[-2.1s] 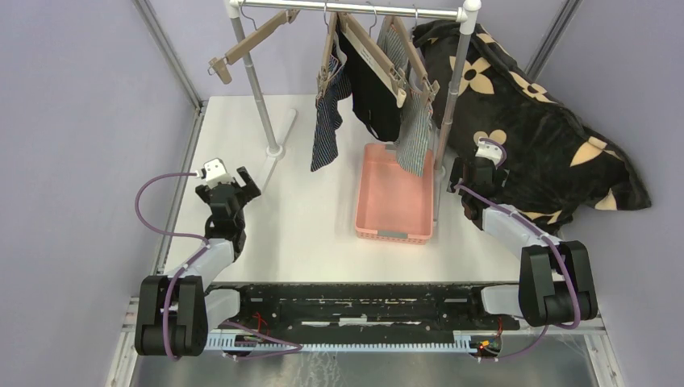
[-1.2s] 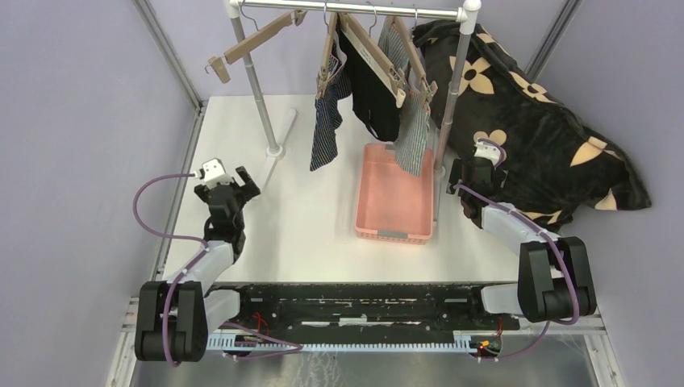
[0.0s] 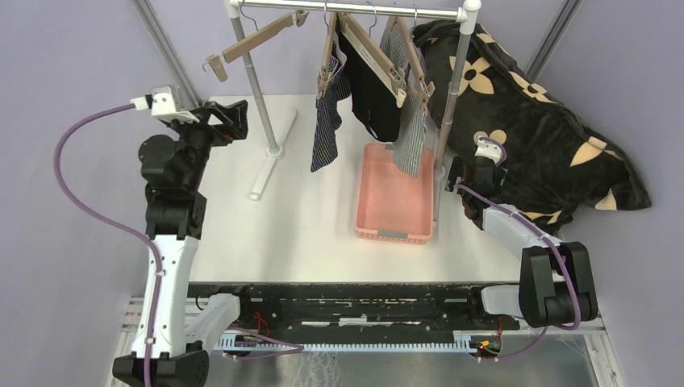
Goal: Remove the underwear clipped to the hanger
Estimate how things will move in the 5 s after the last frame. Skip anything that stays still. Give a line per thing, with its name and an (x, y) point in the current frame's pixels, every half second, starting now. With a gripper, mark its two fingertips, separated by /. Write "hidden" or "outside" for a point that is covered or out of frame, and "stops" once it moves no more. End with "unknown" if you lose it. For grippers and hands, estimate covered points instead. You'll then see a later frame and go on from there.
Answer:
navy striped underwear: (330, 110) (330, 110) (330, 110) (330, 110) (331, 107) (331, 96) (331, 86) (330, 77) (319, 74) (302, 124) (307, 174)
wooden clip hanger: (328, 50) (328, 50) (328, 50) (328, 50) (328, 49) (327, 48) (324, 46) (318, 43) (304, 47) (293, 94) (295, 153)
robot's left gripper: (212, 106)/(244, 101) (227, 65)/(258, 70) (279, 30)/(303, 34) (316, 45)/(340, 52) (320, 44)/(338, 49) (321, 50)/(335, 53) (328, 50)/(330, 50) (316, 47)/(319, 47) (305, 53)/(308, 53) (288, 97)/(291, 98) (285, 177)/(287, 178)
robot's right gripper: (457, 179)/(487, 186) (456, 178)/(485, 185) (455, 178)/(484, 185) (452, 177)/(482, 183) (449, 177)/(479, 183) (448, 177)/(478, 182) (447, 176)/(477, 181) (445, 175)/(475, 180) (444, 175)/(474, 180) (444, 175)/(474, 180) (417, 179)/(446, 176)

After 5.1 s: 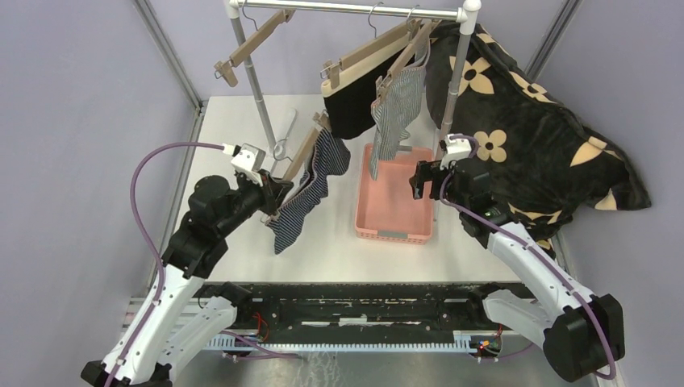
navy striped underwear: (310, 186) (318, 241) (322, 253) (327, 249) (327, 245) (328, 245) (312, 272) (311, 273) (321, 261) (325, 258) (326, 258)
wooden clip hanger: (296, 167) (312, 205) (319, 221) (319, 221) (318, 219) (316, 221) (315, 217) (317, 196) (328, 179) (332, 174) (331, 172)
robot's left gripper: (290, 182)/(292, 183) (298, 222)/(299, 223) (304, 237)/(305, 238) (303, 236)/(304, 238) (302, 234)/(303, 236) (303, 235)/(304, 237) (302, 238)/(303, 240) (299, 213)/(300, 215) (318, 199)/(319, 201) stops
robot's right gripper: (411, 179)/(440, 174) (386, 169)/(406, 154) (366, 189)/(373, 167) (358, 192)/(361, 176) (357, 195)/(360, 180) (350, 193)/(351, 182) (347, 203)/(346, 183) (345, 196)/(352, 170) (328, 200)/(329, 170) (319, 182)/(319, 168) (317, 177)/(317, 168)

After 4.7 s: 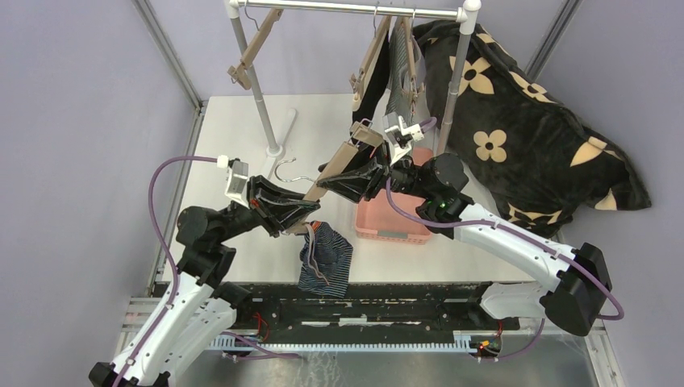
wooden clip hanger: (332, 173) (331, 172) (331, 171) (331, 172) (331, 171) (329, 164) (326, 154) (326, 152) (325, 154) stops
robot's left gripper: (319, 199)/(320, 201) (321, 197)/(321, 199) (317, 194)/(318, 200) (306, 193)/(314, 209) (304, 202)/(311, 217) (307, 206)/(308, 207) (297, 184)/(306, 196) (305, 182)/(310, 190) (306, 187)/(311, 196) (297, 186)/(306, 207) (305, 185)/(312, 198)
robot's right gripper: (318, 180)/(319, 167) (315, 171)/(315, 170) (315, 172)/(315, 170) (319, 171)/(319, 169) (319, 170)/(319, 168) (316, 164)/(317, 162) (311, 152)/(311, 149) (311, 152)/(311, 150) stops

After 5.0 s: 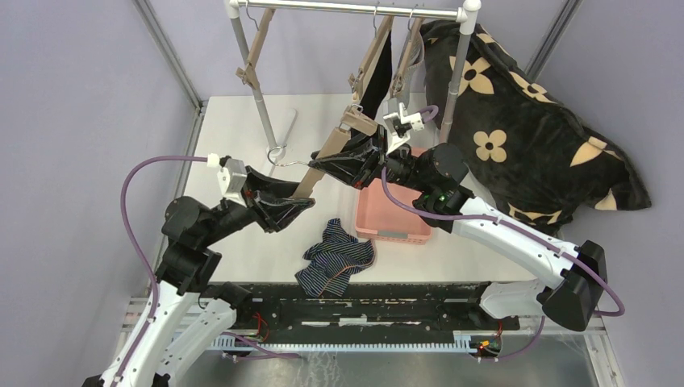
navy striped underwear: (335, 261) (335, 261) (335, 261) (335, 261) (333, 261) (330, 259) (329, 253) (346, 232) (384, 218) (401, 211) (395, 214)
wooden clip hanger: (325, 158) (326, 160) (305, 145) (286, 142) (281, 138) (284, 105) (292, 78) (291, 60) (284, 47) (283, 40) (284, 38)
robot's left gripper: (306, 185)/(313, 198) (315, 193)/(316, 194) (306, 192)/(307, 193) (276, 175)/(277, 176) (275, 169)/(276, 169) (278, 138)/(279, 139) (288, 93)/(289, 93) (289, 87)/(290, 87) (281, 65)/(282, 65) (287, 54)/(288, 54) (286, 49)/(287, 49)
robot's right gripper: (311, 158)/(312, 155) (309, 163)/(310, 161) (309, 176)/(316, 146) (319, 211)/(340, 182) (332, 264)/(348, 236) (330, 283)/(344, 259) (331, 270)/(331, 270) (366, 230)/(366, 230) (407, 213)/(407, 213) (403, 212)/(403, 212) (394, 215)/(394, 215)

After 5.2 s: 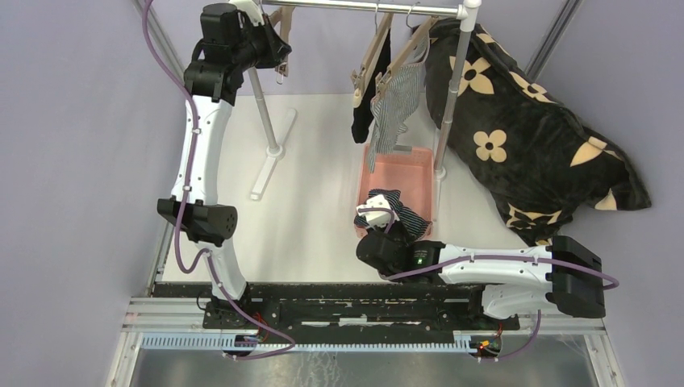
navy striped underwear: (392, 216) (394, 212) (396, 195) (385, 202) stops
black underwear with beige waistband: (370, 84) (370, 85) (370, 86) (370, 87) (370, 87) (370, 87) (370, 83) (371, 75) (368, 73) stops
robot's left gripper: (288, 49)/(290, 49) (277, 67)/(305, 64) (262, 81)/(292, 80) (254, 94)/(285, 97) (275, 82)/(304, 91) (321, 46)/(354, 54) (336, 45)/(368, 52) (344, 51)/(372, 58) (351, 53)/(367, 57) (355, 49)/(360, 51) (356, 50)/(358, 50)
robot's right gripper: (393, 215)/(393, 215) (396, 213)/(396, 213) (402, 187)/(403, 187) (383, 193)/(402, 187) (401, 185)/(417, 182) (416, 184)/(430, 182) (409, 196)/(419, 194) (407, 196)/(416, 194) (404, 197)/(413, 195) (400, 199)/(408, 196) (398, 200)/(407, 197)

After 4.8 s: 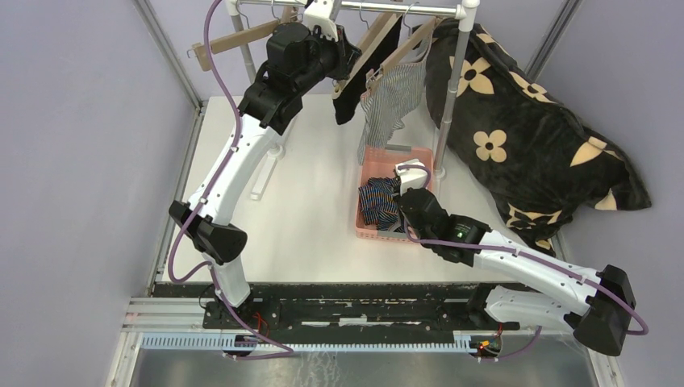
black underwear with beige waistband: (364, 71) (364, 73) (358, 66) (334, 71) (328, 85) (295, 151) (288, 202) (299, 219) (305, 217) (322, 226) (277, 263)
wooden clip hanger: (363, 45) (359, 43) (355, 40) (332, 45) (322, 54) (290, 126) (280, 177) (292, 204) (297, 199) (308, 202) (310, 201)
robot's left gripper: (356, 50)/(359, 51) (354, 45)/(356, 46) (350, 42)/(352, 43) (325, 50)/(328, 51) (315, 59)/(318, 59) (280, 136)/(283, 137) (261, 198)/(263, 200) (273, 215)/(274, 216) (277, 212)/(279, 214) (286, 215)/(287, 217) (289, 216)/(291, 218)
robot's right gripper: (398, 200)/(407, 197) (398, 200)/(406, 197) (400, 199)/(409, 196) (400, 199)/(408, 196) (398, 200)/(408, 196) (385, 187)/(403, 180) (346, 172)/(364, 156) (341, 153)/(345, 137) (351, 170)/(350, 147) (353, 174)/(349, 151) (353, 165)/(353, 165)

